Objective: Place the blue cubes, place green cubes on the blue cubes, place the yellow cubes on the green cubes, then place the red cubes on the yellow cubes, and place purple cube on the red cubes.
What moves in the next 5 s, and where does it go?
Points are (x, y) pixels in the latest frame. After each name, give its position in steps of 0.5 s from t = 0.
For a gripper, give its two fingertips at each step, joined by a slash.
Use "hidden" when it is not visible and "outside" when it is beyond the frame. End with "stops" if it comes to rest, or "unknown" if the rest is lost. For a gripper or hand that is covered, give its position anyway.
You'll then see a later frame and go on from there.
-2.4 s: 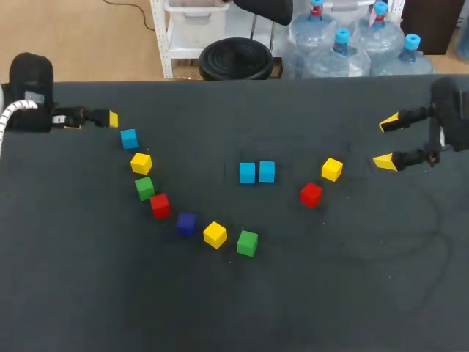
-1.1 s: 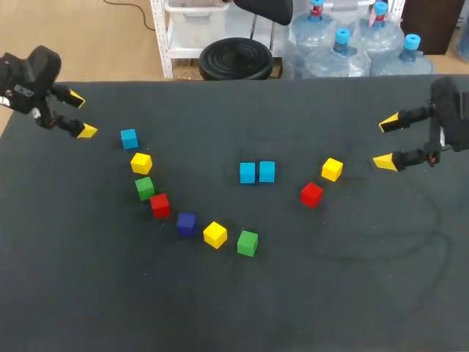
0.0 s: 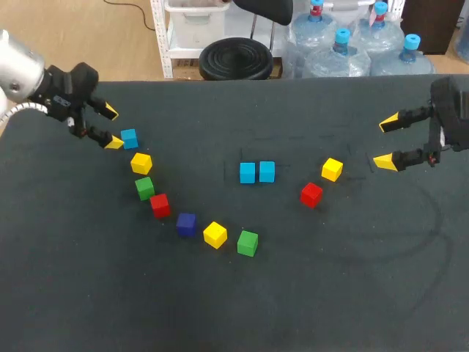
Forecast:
light blue cube: (129, 139) (129, 139) (129, 139) (131, 135) (136, 123) (158, 122) (184, 137) (202, 155) (210, 162) (217, 168) (224, 175)
robot's left gripper: (115, 117)/(119, 143) (120, 123)/(125, 150) (123, 126)/(127, 151) (125, 132)/(126, 141) (131, 118)/(132, 127) (153, 116)/(153, 125) (179, 131)/(180, 141) (197, 149)/(198, 159) (207, 156)/(208, 166) (213, 163)/(213, 174) (220, 168)/(220, 178)

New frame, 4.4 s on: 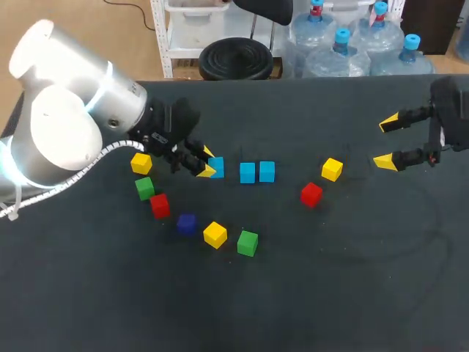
light blue cube: (215, 167) (222, 173) (225, 173) stops
robot's left gripper: (211, 161)/(212, 172) (219, 168)/(219, 178) (222, 166)/(221, 177) (223, 165)/(223, 175) (224, 166)/(223, 176) (223, 166)/(223, 176) (223, 163)/(223, 182) (218, 141)/(221, 170) (199, 123)/(204, 154) (175, 109)/(182, 140) (165, 104)/(176, 130)

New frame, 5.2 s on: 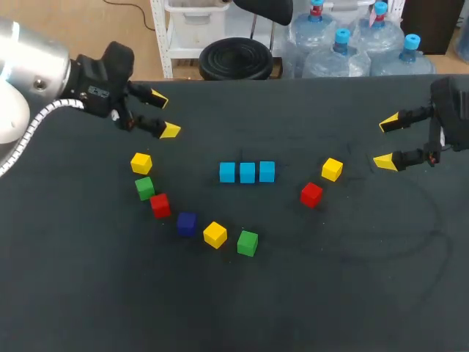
green cube: (145, 188) (145, 188) (145, 188) (145, 188) (145, 188) (145, 188) (145, 188) (145, 188) (147, 187) (149, 186) (157, 156)
robot's left gripper: (165, 104)/(176, 131) (166, 106)/(172, 138) (149, 107)/(139, 146) (158, 136)/(128, 169) (162, 161)/(121, 180) (163, 174)/(131, 187) (158, 177)/(132, 189) (156, 179)/(132, 192) (152, 182)/(137, 190) (154, 179)/(142, 186) (158, 148)/(149, 159)

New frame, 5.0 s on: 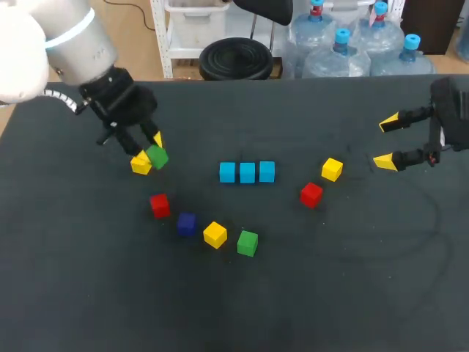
green cube: (157, 156) (174, 136) (195, 137) (216, 138) (231, 144) (234, 154) (235, 158) (236, 161) stops
robot's left gripper: (158, 148)/(149, 159) (172, 127)/(167, 139) (197, 121)/(196, 133) (220, 127)/(219, 138) (226, 138)/(226, 148) (228, 148)/(228, 158) (230, 153)/(230, 163) stops

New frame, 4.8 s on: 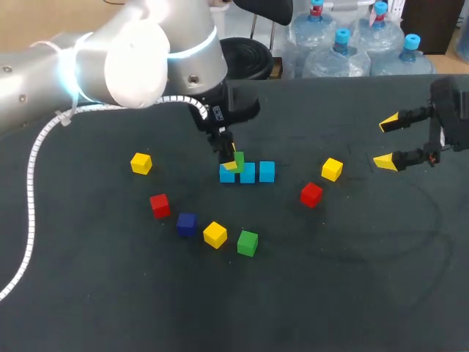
robot's left gripper: (232, 156)/(232, 166) (231, 155)/(232, 165) (231, 156)/(232, 166) (232, 155)/(232, 165) (231, 154)/(231, 165) (232, 155)/(232, 165) (231, 154)/(231, 166) (233, 133)/(232, 162) (208, 104)/(206, 136) (165, 91)/(168, 125) (154, 88)/(161, 123)

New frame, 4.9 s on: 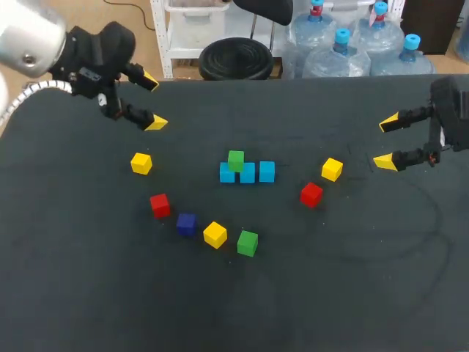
robot's right gripper: (377, 161)/(382, 129) (377, 161)/(382, 129) (377, 161)/(382, 129) (377, 166)/(379, 132) (357, 180)/(358, 142) (344, 204)/(349, 165) (337, 239)/(346, 197) (314, 252)/(326, 210) (285, 262)/(297, 220) (261, 267)/(274, 225) (250, 263)/(266, 225)

